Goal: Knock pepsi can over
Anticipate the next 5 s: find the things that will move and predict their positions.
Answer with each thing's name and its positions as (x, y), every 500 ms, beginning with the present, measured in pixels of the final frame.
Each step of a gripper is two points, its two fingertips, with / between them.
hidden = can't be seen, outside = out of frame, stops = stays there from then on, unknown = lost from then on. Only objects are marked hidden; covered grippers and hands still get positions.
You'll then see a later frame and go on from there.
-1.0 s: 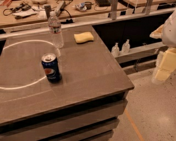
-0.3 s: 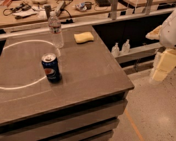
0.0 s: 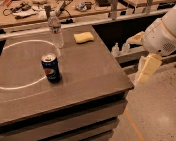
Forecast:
blue Pepsi can: (51, 68) (51, 68) (51, 68) (51, 68) (51, 68) (51, 68) (51, 68) (51, 67) (51, 66) (60, 59) (70, 57)
robot gripper: (137, 85)/(127, 41) (120, 88)/(106, 45) (110, 90)/(93, 47) (98, 89)/(85, 47) (82, 84)/(71, 46) (70, 85)/(63, 50) (58, 84)/(54, 53) (48, 77)/(50, 56) (47, 74)/(51, 57) (56, 66)/(60, 52) (66, 62)/(69, 52)

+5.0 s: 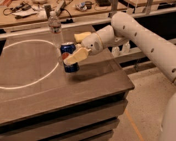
blue Pepsi can: (70, 57) (71, 59) (73, 61) (77, 63) (81, 63) (84, 62) (86, 64) (86, 65) (82, 66) stops
robot gripper: (66, 62)/(69, 52) (67, 63)/(70, 54) (68, 64)/(73, 57) (71, 64)/(76, 59) (74, 63)/(80, 60) (77, 62)/(85, 61) (77, 60)/(90, 61) (76, 59)/(94, 62) (73, 56)/(97, 63) (77, 56)/(99, 62) (82, 54)/(101, 61)

